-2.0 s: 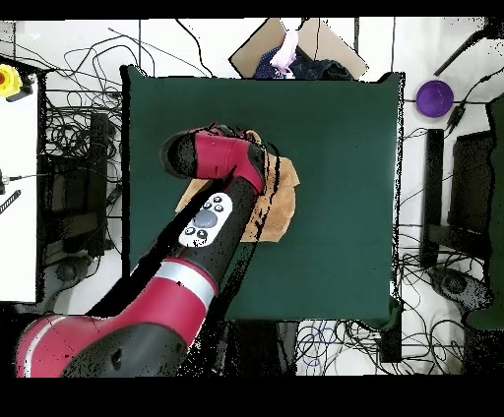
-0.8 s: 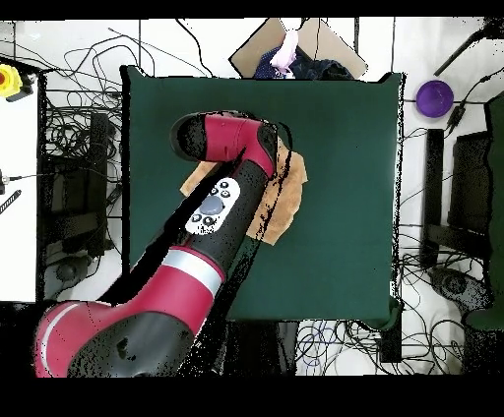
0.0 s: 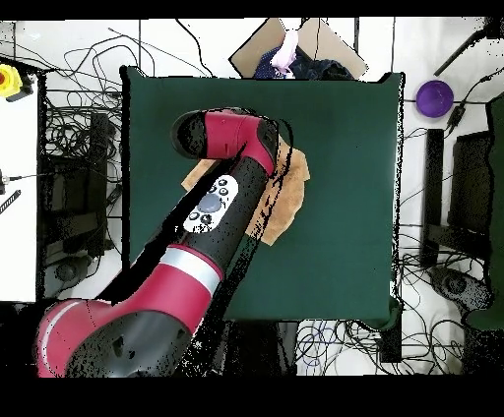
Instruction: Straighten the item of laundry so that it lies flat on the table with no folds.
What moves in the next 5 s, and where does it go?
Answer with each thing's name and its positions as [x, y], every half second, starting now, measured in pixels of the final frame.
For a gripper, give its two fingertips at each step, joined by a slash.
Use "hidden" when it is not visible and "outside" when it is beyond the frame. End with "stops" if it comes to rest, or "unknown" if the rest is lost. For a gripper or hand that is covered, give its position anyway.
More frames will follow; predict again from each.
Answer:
gripper: [257, 118]/[267, 121] [254, 114]/[268, 117] [254, 94]/[269, 99] [261, 80]/[276, 86] [261, 95]/[277, 101] [250, 114]/[265, 120] [236, 139]/[251, 145] [229, 168]/[243, 174] [227, 190]/[241, 196] [234, 194]/[248, 201] [221, 190]/[236, 193]

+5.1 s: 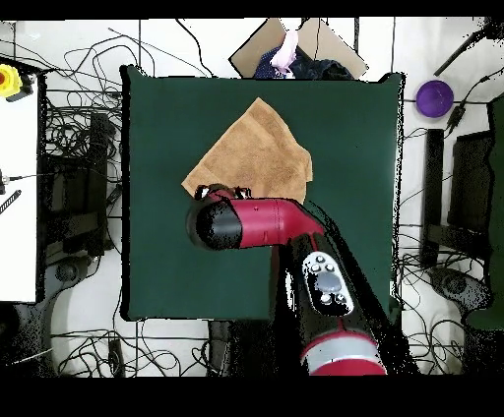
gripper: [215, 189]/[230, 190] [199, 194]/[211, 185] [181, 182]/[191, 170] [205, 179]/[217, 168] [229, 188]/[238, 177] [224, 204]/[232, 192] [221, 210]/[228, 198] [223, 214]/[230, 203] [220, 213]/[227, 202] [213, 215]/[219, 204] [214, 214]/[220, 203]

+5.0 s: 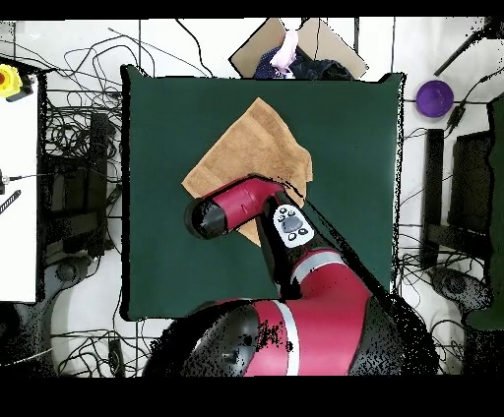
gripper: [214, 214]/[220, 203] [214, 214]/[220, 202] [214, 214]/[219, 202] [215, 213]/[219, 204] [217, 208]/[217, 208] [217, 208]/[217, 208] [217, 208]/[217, 208] [217, 208]/[217, 208] [217, 208]/[217, 208] [215, 211]/[215, 211] [211, 220]/[211, 220]

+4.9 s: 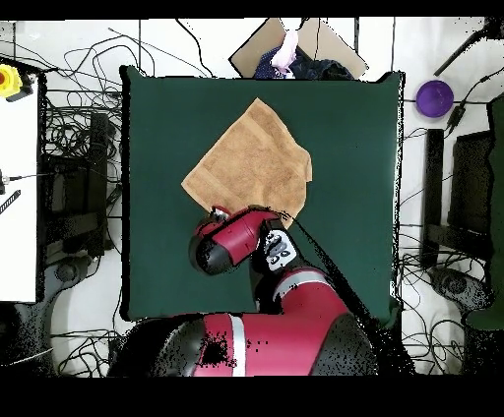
tan towel: [250, 175] [245, 182] [239, 188] [234, 196] stops
gripper: [214, 216]/[214, 216] [206, 230]/[206, 230] [202, 235]/[202, 235] [198, 250]/[198, 250] [201, 256]/[201, 256] [215, 253]/[215, 253] [223, 252]/[223, 252] [212, 256]/[212, 256] [203, 251]/[203, 251] stops

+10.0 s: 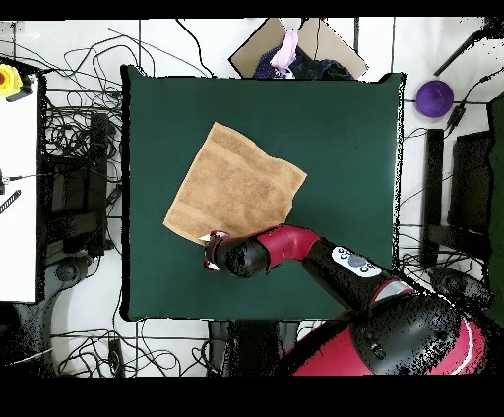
gripper: [202, 250]/[202, 250] [202, 250]/[202, 250] [202, 250]/[202, 250] [203, 250]/[203, 250] [203, 250]/[203, 250] [203, 250]/[203, 250] [203, 250]/[203, 250] [213, 245]/[213, 245] [229, 234]/[229, 234] [217, 233]/[217, 233] [216, 232]/[216, 232]

